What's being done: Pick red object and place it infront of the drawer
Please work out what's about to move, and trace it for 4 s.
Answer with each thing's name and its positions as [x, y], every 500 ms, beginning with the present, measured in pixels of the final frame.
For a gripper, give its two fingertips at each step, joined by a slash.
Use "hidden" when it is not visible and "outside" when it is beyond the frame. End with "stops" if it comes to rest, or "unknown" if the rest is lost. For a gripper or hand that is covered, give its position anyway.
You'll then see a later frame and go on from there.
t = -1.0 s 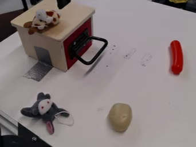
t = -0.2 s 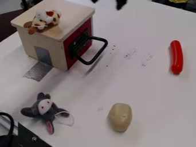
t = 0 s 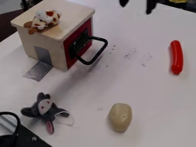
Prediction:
red toy sausage: [177, 57] [177, 57] [177, 57] [177, 57] [179, 54] [183, 46] [170, 37] [143, 48] [131, 59]
black robot gripper: [123, 7]/[148, 14] [165, 22]/[188, 31] [169, 41]/[191, 50] [166, 55]/[187, 62] [168, 59]/[185, 66] [172, 51]/[187, 57] [158, 44]/[173, 50] [132, 56]/[146, 62] [119, 66]/[133, 73]

